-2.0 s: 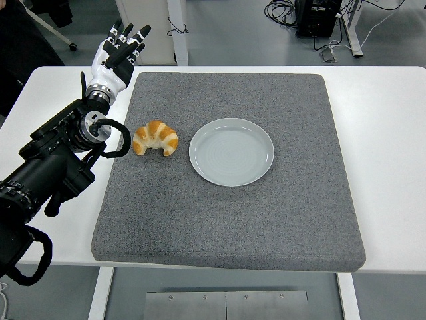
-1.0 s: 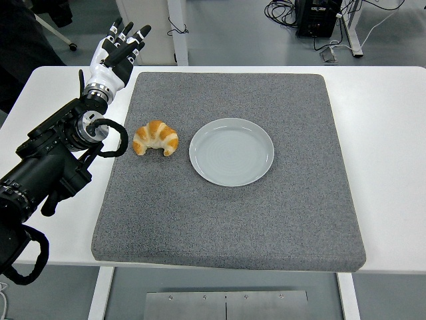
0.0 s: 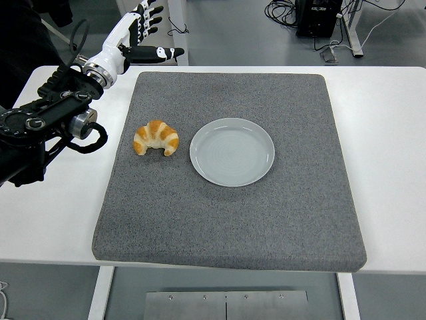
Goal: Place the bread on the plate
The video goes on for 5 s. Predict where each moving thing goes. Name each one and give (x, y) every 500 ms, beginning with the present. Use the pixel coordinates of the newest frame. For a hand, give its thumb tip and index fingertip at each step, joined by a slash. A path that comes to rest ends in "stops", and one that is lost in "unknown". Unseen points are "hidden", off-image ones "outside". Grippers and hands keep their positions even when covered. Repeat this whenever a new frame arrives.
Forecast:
croissant: (156, 137) (156, 137) (156, 137) (156, 137) (156, 137) (156, 137) (156, 137) (156, 136) (157, 134) (157, 129) (152, 82)
white and black robot hand: (184, 51)/(155, 0) (178, 90)/(172, 25) (165, 125)/(174, 59) (156, 148)/(176, 89) (150, 152)/(170, 96) (153, 154)/(172, 100) (160, 157)/(180, 103) (160, 154)/(179, 105) (159, 148)/(179, 111) (160, 142)/(178, 116) (161, 95)/(175, 68)

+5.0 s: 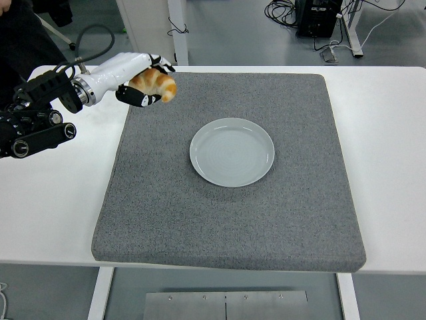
croissant: (152, 85) (153, 29) (193, 27) (229, 40) (248, 65) (247, 100) (244, 127) (236, 140) (229, 144) (227, 147) (226, 148)
white and black robot hand: (161, 97)/(175, 71) (162, 44)/(177, 14) (201, 43)/(220, 11) (236, 56)/(258, 24) (254, 80)/(278, 50) (251, 113)/(276, 87) (248, 138)/(272, 115) (240, 150)/(263, 128) (234, 155)/(256, 132) (232, 158)/(255, 132) (231, 161)/(258, 123)

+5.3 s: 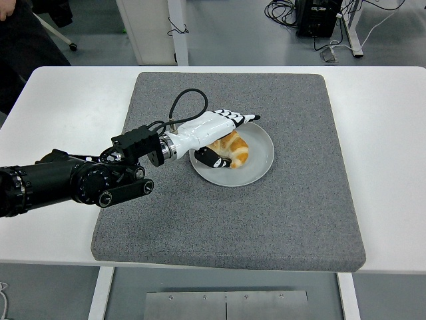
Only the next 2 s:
white and black robot hand: (231, 162)/(260, 117) (243, 140)/(260, 80) (238, 108)/(240, 44) (206, 82)/(189, 31) (166, 48)/(133, 15)

